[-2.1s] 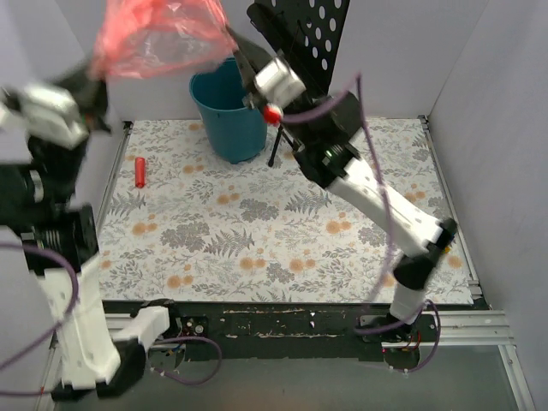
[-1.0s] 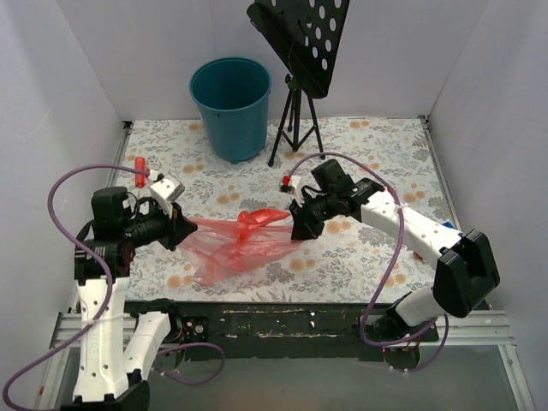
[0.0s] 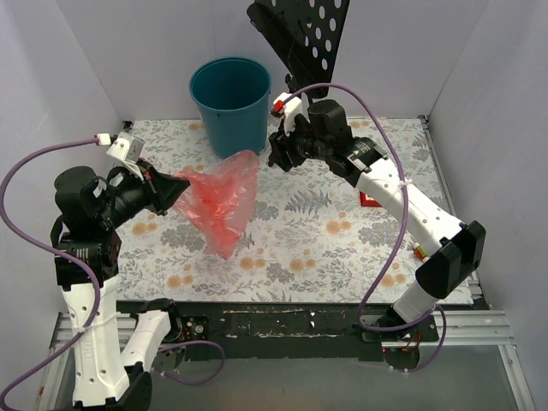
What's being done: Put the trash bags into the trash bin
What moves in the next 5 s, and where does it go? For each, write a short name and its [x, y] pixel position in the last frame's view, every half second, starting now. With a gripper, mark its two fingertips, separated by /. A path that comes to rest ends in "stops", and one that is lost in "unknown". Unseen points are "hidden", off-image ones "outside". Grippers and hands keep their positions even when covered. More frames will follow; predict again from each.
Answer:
red plastic trash bag: [222, 199] [203, 203] [183, 208] [186, 213] [204, 217] [205, 218] [184, 217] [185, 217] [177, 205] [178, 203] [219, 190]
robot's left gripper: [188, 179]/[190, 180] [184, 175]/[185, 176] [169, 164]/[171, 165] [149, 165]/[151, 165] [153, 166]/[155, 167] [151, 161]/[153, 161] [160, 165]/[162, 166] [156, 159]/[158, 160] [138, 140]/[141, 141] [138, 152]/[141, 152] [163, 178]/[165, 179]
robot's right gripper: [269, 157]/[281, 144] [214, 170]/[232, 157] [184, 191]/[205, 186] [233, 197]/[256, 187] [244, 205]/[257, 185] [264, 243]/[262, 210] [266, 213]/[278, 191] [234, 214]/[247, 210] [210, 231]/[219, 226] [213, 225]/[213, 225] [268, 164]/[268, 164]

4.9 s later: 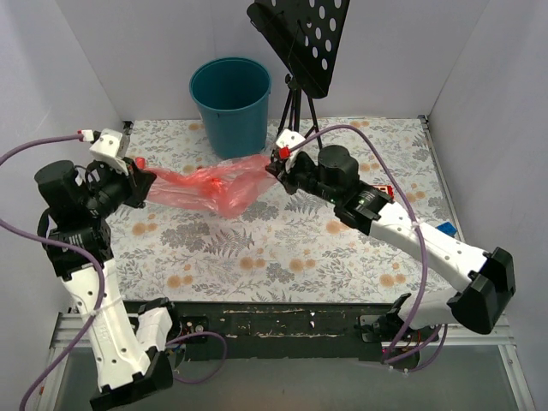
red plastic trash bag: [216, 185] [214, 168] [176, 74] [232, 203] [245, 270] [181, 142] [236, 178] [266, 265] [252, 280] [243, 253] [238, 238]
robot's left gripper: [155, 173]/[157, 173] [178, 220]/[179, 221] [108, 52]/[110, 52] [204, 214]/[204, 217] [207, 252]/[209, 254] [148, 157]/[150, 157] [136, 81]/[139, 84] [214, 286]/[215, 288] [190, 219]/[192, 221] [114, 22]/[117, 22] [207, 255]/[208, 257]
robot's right gripper: [265, 167]/[265, 167] [281, 193]/[281, 193] [215, 75]/[215, 75] [279, 231]/[279, 231] [291, 260]/[291, 260] [246, 149]/[246, 149] [229, 109]/[229, 109] [309, 278]/[309, 278] [294, 242]/[294, 242] [203, 87]/[203, 87] [293, 265]/[293, 265]

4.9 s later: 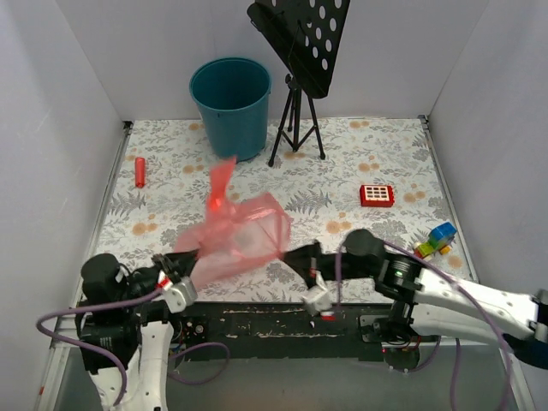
red plastic trash bag: [237, 233] [241, 253] [225, 251] [204, 234] [209, 226] [220, 215] [233, 200] [226, 191] [174, 77] [257, 156] [302, 232]
robot's left gripper: [202, 245]/[203, 247] [201, 244]/[202, 246] [179, 175]/[181, 177] [174, 156]/[176, 158] [170, 149]/[172, 151] [168, 150]/[170, 152] [171, 207]/[172, 208] [178, 215]/[180, 215] [111, 45]/[114, 44] [256, 211]/[256, 214] [243, 243]/[244, 245]
robot's right gripper: [276, 257]/[276, 257] [305, 265]/[302, 252] [270, 207]/[276, 182] [250, 221]/[253, 188] [260, 255]/[253, 221] [240, 234]/[241, 215] [285, 143]/[285, 143] [269, 186]/[269, 186] [221, 61]/[221, 61] [264, 217]/[264, 217] [300, 261]/[300, 261]

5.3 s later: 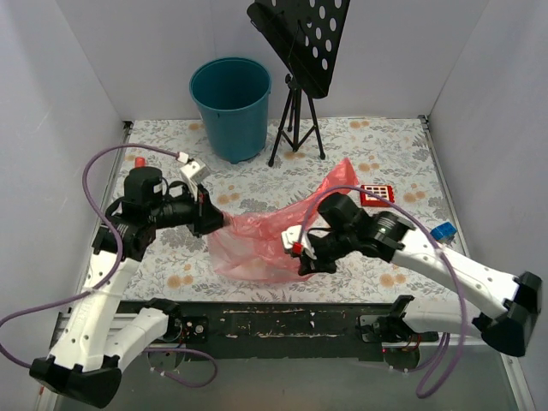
red plastic trash bag: [271, 238] [235, 245] [202, 190] [170, 106] [216, 200] [249, 265] [214, 143] [192, 48] [245, 246] [231, 259] [190, 211]
robot's left gripper: [233, 221]/[234, 222] [209, 201]/[211, 202] [162, 203]/[164, 203] outside [229, 263]/[229, 265] [212, 210]/[214, 212] [145, 121]/[147, 122] [163, 86]/[166, 88] [219, 257]/[219, 259] [196, 207]/[198, 209] [142, 152]/[144, 153]
robot's right gripper: [298, 274]/[298, 274] [261, 217]/[261, 217] [251, 186]/[251, 186] [196, 42]/[196, 42] [288, 274]/[288, 274] [275, 196]/[275, 196] [232, 96]/[232, 96] [256, 28]/[256, 28] [303, 265]/[303, 265] [280, 227]/[281, 225] [239, 182]/[241, 175]

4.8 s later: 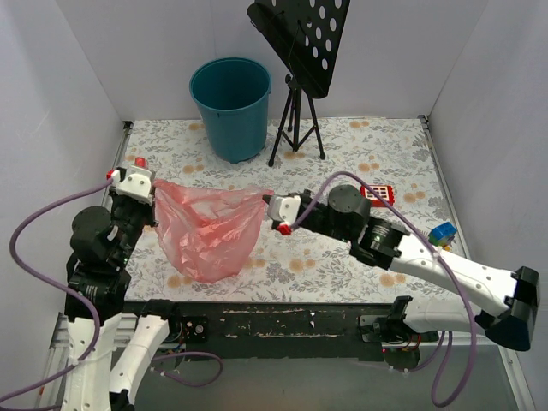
red plastic trash bag: [208, 227] [164, 187] [161, 178] [181, 191] [206, 202] [213, 207] [204, 216] [201, 204] [179, 108] [195, 161] [201, 234]
robot's left gripper: [154, 181]/[157, 182] [141, 132]/[144, 133] [134, 113]/[137, 114] [122, 108]/[125, 108] [146, 140]/[149, 140] [155, 150]/[158, 151] [144, 171]/[147, 171] [131, 153]/[134, 153] [120, 30]/[123, 30] [210, 206]/[211, 208] [188, 202]/[189, 203]
robot's right gripper: [262, 196]/[262, 196] [203, 173]/[206, 159] [151, 165]/[151, 165] [208, 237]/[213, 209] [212, 225]/[218, 193] [220, 232]/[226, 197] [202, 222]/[206, 183] [226, 219]/[225, 188] [195, 76]/[203, 53] [294, 269]/[285, 253] [238, 206]/[240, 173]

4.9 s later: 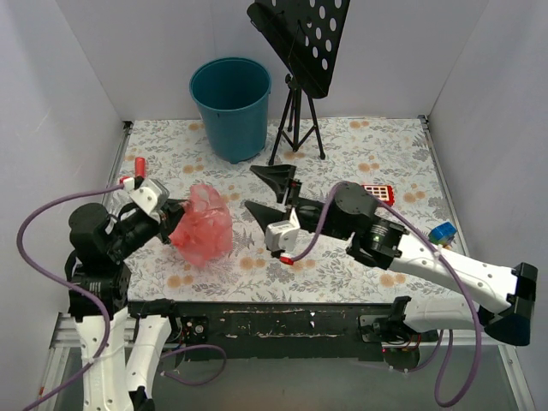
red plastic trash bag: [201, 226] [196, 270] [178, 244] [159, 216] [157, 198] [173, 203] [165, 221] [175, 225] [190, 217] [184, 196] [192, 205]
robot's left gripper: [191, 200]/[192, 202] [161, 205]/[163, 207] [148, 181]/[151, 181] [136, 171]/[138, 171] [116, 160]/[119, 159] [111, 175]/[114, 175] [146, 179]/[148, 179] [159, 166]/[161, 167] [157, 159]/[160, 160] [140, 148]/[143, 149] [127, 148]/[130, 148]
robot's right gripper: [244, 203]/[249, 169] [219, 224]/[216, 189] [176, 227]/[182, 187] [151, 202]/[166, 169] [181, 193]/[193, 171] [210, 183]/[210, 183] [187, 170]/[197, 143] [177, 197]/[182, 167] [181, 215]/[186, 184] [212, 211]/[222, 184] [240, 205]/[253, 177]

